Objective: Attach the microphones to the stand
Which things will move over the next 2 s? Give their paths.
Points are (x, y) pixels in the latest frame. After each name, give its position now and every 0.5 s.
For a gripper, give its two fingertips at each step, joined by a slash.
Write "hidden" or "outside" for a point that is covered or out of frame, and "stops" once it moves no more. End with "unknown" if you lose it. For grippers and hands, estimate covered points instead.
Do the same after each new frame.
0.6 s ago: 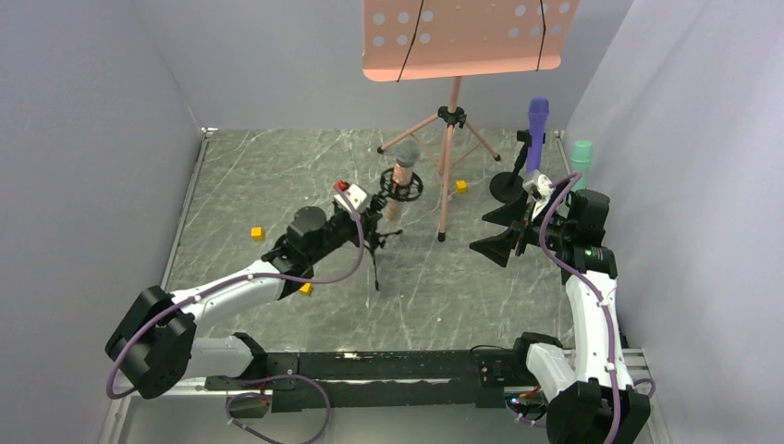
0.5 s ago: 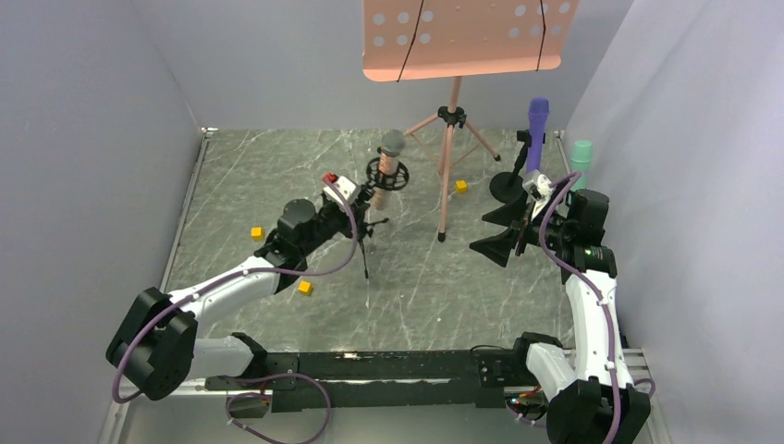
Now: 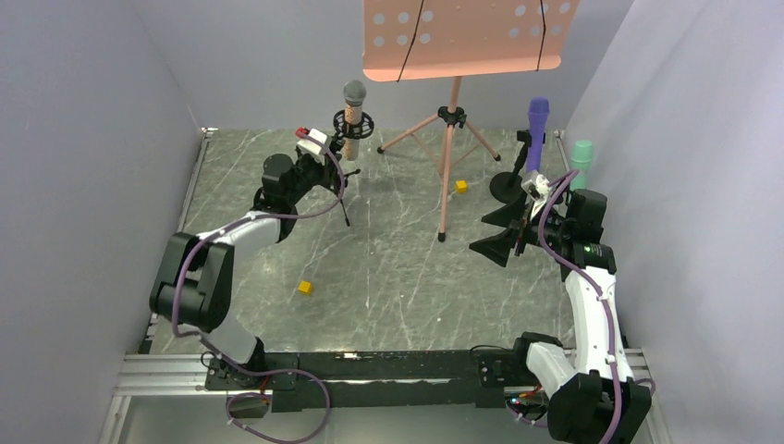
robot's left gripper: (340, 154)/(341, 154) (336, 159)/(342, 162) (320, 158)/(346, 173) (281, 185)/(315, 195) (264, 219)/(298, 231)
robot's right gripper: (470, 243)/(482, 218) (470, 243)/(482, 219) (470, 245)/(482, 220) (485, 227)/(510, 204) (549, 171)/(596, 174)

